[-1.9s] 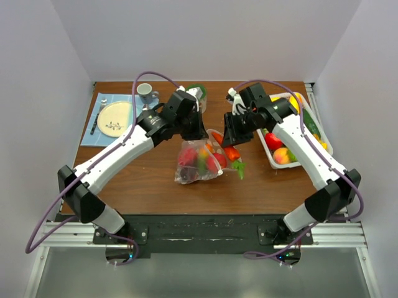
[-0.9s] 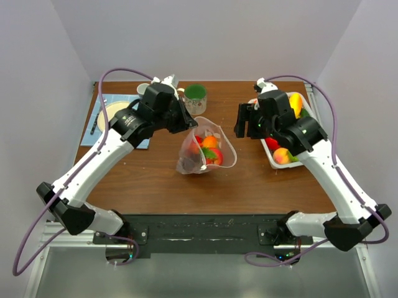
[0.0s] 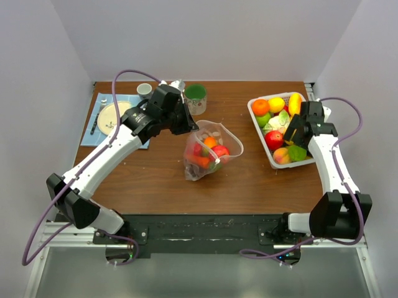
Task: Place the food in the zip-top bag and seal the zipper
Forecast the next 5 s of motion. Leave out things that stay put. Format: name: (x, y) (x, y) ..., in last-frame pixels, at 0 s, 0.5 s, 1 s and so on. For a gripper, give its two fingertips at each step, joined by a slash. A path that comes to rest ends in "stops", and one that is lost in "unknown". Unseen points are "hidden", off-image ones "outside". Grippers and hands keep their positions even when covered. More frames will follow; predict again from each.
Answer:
orange toy carrot: (201, 161) (190, 159) (191, 160) (191, 159) (190, 157) (190, 157) (191, 159) stops
bumpy green fruit: (297, 153) (297, 153) (296, 153) (262, 141) (221, 141) (198, 142) (190, 144) stops
round yellow fruit: (292, 136) (292, 136) (292, 135) hidden (293, 135) (293, 135) hidden (292, 136) (293, 135) (292, 133) (284, 123)
robot's right gripper: (291, 140)/(311, 149) (289, 141)/(308, 150) (292, 148)/(302, 153) (272, 129)/(285, 133) (207, 136)/(222, 137) (210, 125)/(232, 127) (273, 124)/(295, 131) (287, 130)/(305, 143) (286, 127)/(301, 141) (289, 131)/(298, 139) (279, 120)/(291, 129)

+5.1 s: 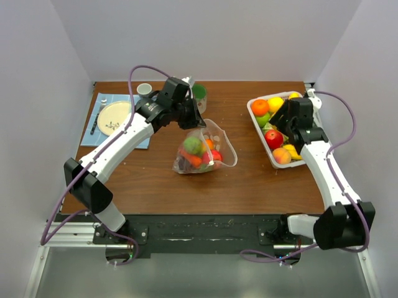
clear zip-top bag: (205, 150) (206, 149) (203, 150) (203, 149) (206, 148) (206, 148) (209, 143) (209, 138) (200, 145) (204, 144) (208, 143)
orange toy carrot: (193, 159) (195, 159) (192, 158) (192, 159) (195, 159) (196, 159) (199, 156) (203, 152) (197, 156) (200, 156) (203, 155)
round yellow fruit: (283, 121) (233, 133) (212, 145) (208, 140) (209, 139) (210, 139) (209, 134) (205, 127) (199, 134) (202, 134) (204, 132)
red apple: (274, 138) hidden (274, 138) hidden (274, 139) (273, 139) (273, 138) (260, 132) (226, 128) (220, 130) (221, 133)
robot's right gripper: (274, 119)/(286, 128) (227, 136)/(241, 139) (205, 146)/(224, 147) (222, 125)/(245, 129) (264, 126)/(284, 135) (264, 133)/(282, 142) (269, 130)/(285, 138) (255, 121)/(272, 127) (213, 120)/(231, 122) (211, 121)/(228, 123) (209, 121)/(230, 124)

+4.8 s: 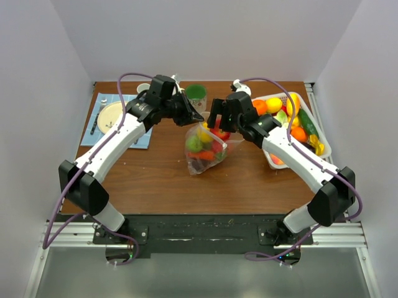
clear zip-top bag: (209, 143) (207, 142) (206, 142) (208, 143) (215, 145) (215, 143) (217, 142) (220, 142) stops
orange toy carrot: (205, 155) (198, 155) (198, 155) (200, 157) (212, 166) (211, 166) (212, 164) stops
bumpy green fruit: (194, 143) (189, 142) (190, 142) (193, 143) (206, 153) (205, 153) (206, 152) stops
round yellow fruit: (205, 133) (203, 132) (204, 132) (207, 133) (216, 137) (216, 137) (215, 134) stops
red apple: (220, 132) (221, 135) (221, 137) (221, 138) (213, 137) (210, 136) (213, 136) stops
robot's left gripper: (203, 119)/(203, 119) (203, 119)/(203, 119) (203, 119)/(203, 119) (204, 120)/(204, 120) (205, 128)/(205, 128) (203, 126)/(203, 126) (203, 126)/(216, 129) (199, 154)/(212, 159) (207, 160)/(220, 166) (217, 163)/(233, 172) (219, 157)/(229, 160)
robot's right gripper: (209, 121)/(229, 124) (232, 116)/(252, 122) (239, 140)/(250, 143) (237, 144)/(237, 144) (230, 122)/(230, 122) (228, 127)/(228, 127) (237, 128)/(237, 128) stops

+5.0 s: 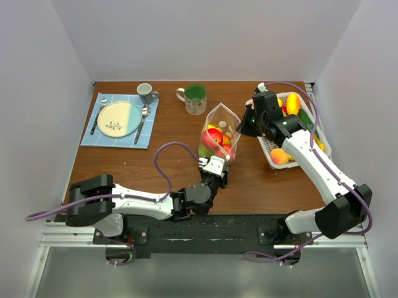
clear zip-top bag: (220, 139) (218, 140) (213, 153) (209, 159) (207, 162) (209, 164) (214, 162) stops
bumpy green fruit: (206, 150) (205, 150) (199, 161) (196, 166) (193, 168) (194, 170) (199, 167) (202, 169) stops
round yellow fruit: (212, 133) (212, 133) (212, 144) (212, 148) (212, 151) (213, 156) (215, 153) stops
red apple: (212, 138) (209, 139) (203, 147) (200, 151) (199, 154) (197, 160) (204, 160) (207, 161) (209, 162) stops
robot's left gripper: (220, 157)/(228, 160) (221, 158)/(221, 158) (203, 164)/(203, 164) (190, 166)/(190, 166) (190, 171)/(190, 171) (195, 172)/(195, 172) (213, 174)/(213, 174) (219, 177)/(219, 177) (221, 179)/(221, 179) stops
robot's right gripper: (238, 129)/(238, 129) (238, 131)/(238, 131) (231, 131)/(239, 132) (206, 133)/(214, 123) (186, 166)/(187, 154) (192, 144)/(200, 140) (219, 169)/(226, 171) (220, 171)/(227, 178) (219, 173)/(226, 178) (222, 175)/(223, 176) (220, 174)/(221, 175)

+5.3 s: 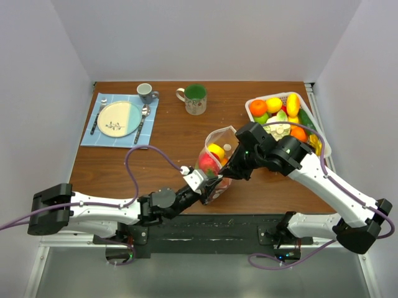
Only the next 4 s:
clear zip-top bag: (217, 163) (216, 164) (214, 166) (214, 168) (217, 167) (218, 165) (221, 161) (229, 163) (243, 173)
orange toy carrot: hidden hidden hidden hidden hidden hidden hidden (219, 177) (235, 185)
bumpy green fruit: (203, 170) (202, 171) (203, 171) (202, 171) (206, 170) (207, 169) (209, 165) (217, 165) (232, 170)
round yellow fruit: (215, 153) (215, 154) (212, 153) (211, 152) (214, 151) (217, 150) (219, 148) (227, 149) (244, 155)
red apple: (209, 163) (208, 164) (214, 159) (217, 157) (219, 156) (220, 154) (224, 154) (236, 158) (257, 168)
robot's left gripper: (222, 177)/(222, 177) (220, 179)/(220, 179) (215, 183)/(215, 183) (212, 183)/(212, 183) (211, 183)/(211, 183) (209, 180)/(209, 180) (208, 176)/(208, 176) (170, 147)/(193, 149) (182, 152)/(204, 155)
robot's right gripper: (220, 173)/(221, 174) (220, 172)/(221, 173) (222, 159)/(223, 160) (224, 138)/(225, 139) (231, 120)/(232, 121) (235, 118)/(236, 119) (237, 116)/(238, 117) (223, 90)/(242, 100) (244, 108)/(266, 115)

